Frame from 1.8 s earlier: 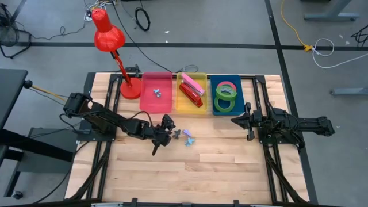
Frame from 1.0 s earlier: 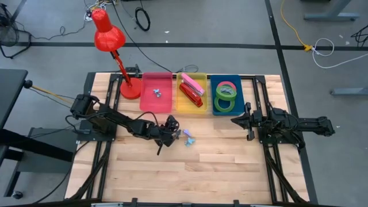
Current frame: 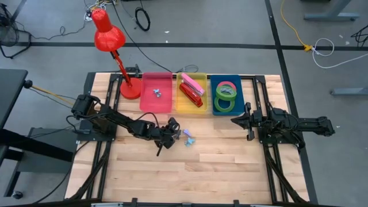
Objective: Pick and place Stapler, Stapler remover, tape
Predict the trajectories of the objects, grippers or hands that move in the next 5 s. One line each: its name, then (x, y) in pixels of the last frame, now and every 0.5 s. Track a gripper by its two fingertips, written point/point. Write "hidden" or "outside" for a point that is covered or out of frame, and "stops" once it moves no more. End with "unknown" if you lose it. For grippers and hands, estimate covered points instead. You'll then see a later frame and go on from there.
dark gray staple remover: (177, 135) (177, 135) (177, 129) (178, 124) (175, 115) (170, 102) (164, 89) (161, 83) (159, 83) stops
robot's left gripper: (178, 131)/(177, 132) (177, 132)/(177, 132) (177, 129)/(177, 129) (178, 124)/(178, 124) (174, 112)/(174, 112) (169, 100)/(169, 100) (162, 84)/(162, 84) (157, 78)/(157, 78) (155, 79)/(155, 79) (153, 77)/(153, 77) (155, 77)/(155, 80)

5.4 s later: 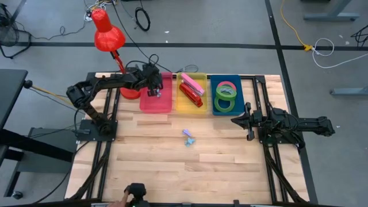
robot's left gripper: (155, 75)/(156, 82) (165, 80)/(166, 87) (176, 98)/(174, 104) (181, 117)/(178, 124) (182, 127)/(179, 134) (184, 128)/(181, 134) (184, 127)/(181, 133) (186, 127)/(183, 134) stops

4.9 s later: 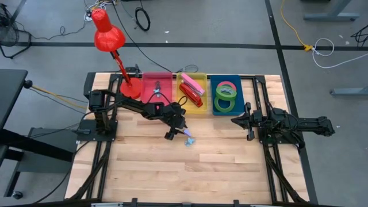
purple staple remover: (187, 133) (187, 133) (187, 132) (187, 128) hidden hidden hidden hidden hidden (159, 99) (159, 99)
robot's left gripper: (187, 128)/(185, 134) (187, 129)/(185, 132) (186, 130)/(186, 132) (187, 128)/(187, 129) (180, 109)/(179, 111) (162, 93)/(162, 94) (159, 89)/(160, 93) (172, 96)/(173, 105) (177, 110)/(177, 119) (179, 120)/(179, 129) (183, 128)/(183, 137)

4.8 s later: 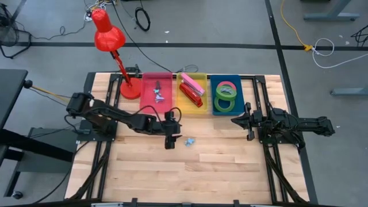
robot's left gripper: (182, 126)/(182, 135) (183, 129)/(184, 139) (187, 132)/(185, 141) (187, 133)/(188, 142) (186, 133)/(189, 142) (184, 137)/(187, 145) (184, 139)/(187, 147) (188, 137)/(191, 145) (189, 137)/(192, 145) stops

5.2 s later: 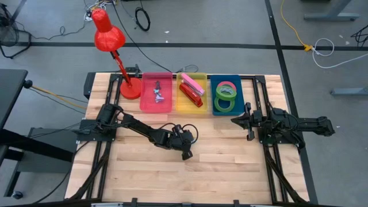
light blue staple remover: (190, 142) (190, 142) (190, 138) (190, 119) (183, 97) hidden hidden hidden (167, 88) (167, 89) hidden
robot's left gripper: (191, 139)/(192, 142) (191, 140)/(192, 142) (192, 139)/(192, 141) (192, 118)/(192, 120) (180, 92)/(181, 94) (165, 85)/(166, 86) (163, 81)/(164, 82) (164, 85)/(165, 86) (166, 87)/(167, 88) (166, 87)/(167, 89) (165, 84)/(170, 90)

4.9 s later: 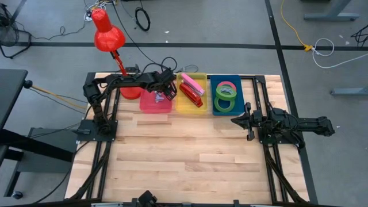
robot's left gripper: (165, 85)/(169, 90) (172, 89)/(176, 95) (175, 115)/(176, 118) (175, 132)/(175, 132) (176, 136)/(176, 136) (165, 131)/(165, 131) (158, 128)/(158, 128) (154, 129)/(154, 130) (151, 131)/(151, 131) (149, 129)/(149, 129) (147, 130)/(147, 131)

